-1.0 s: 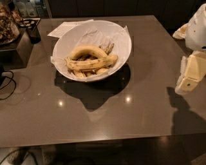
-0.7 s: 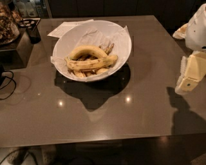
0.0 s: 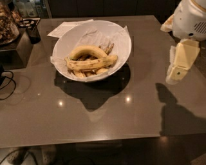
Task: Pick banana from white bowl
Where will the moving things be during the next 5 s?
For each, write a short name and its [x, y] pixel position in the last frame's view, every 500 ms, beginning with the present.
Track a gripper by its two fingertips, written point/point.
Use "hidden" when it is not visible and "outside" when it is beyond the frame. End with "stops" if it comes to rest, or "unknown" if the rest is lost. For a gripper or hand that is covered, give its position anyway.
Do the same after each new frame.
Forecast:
robot gripper: [171, 82]/[162, 29] [156, 74]/[145, 25] [147, 70]/[138, 21] [128, 68]/[122, 22] [108, 66]/[106, 23] [96, 67]/[96, 29] [89, 66]/[90, 32] [87, 69]/[89, 37] [87, 72]/[88, 42] [87, 74]/[89, 45] [88, 75]/[89, 49]

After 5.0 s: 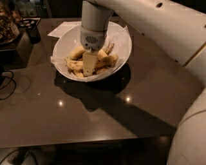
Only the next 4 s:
spotted yellow banana: [91, 64] [91, 64] [91, 64] [92, 60] [91, 54] [92, 52] [89, 51] [84, 52] [79, 57]
robot gripper: [88, 75]/[89, 49] [88, 74]/[89, 55] [88, 72]/[89, 60] [87, 69]/[88, 57] [87, 64]/[88, 51] [88, 62]/[90, 49] [85, 61]/[87, 48] [79, 64]/[81, 49] [72, 69]/[75, 53]

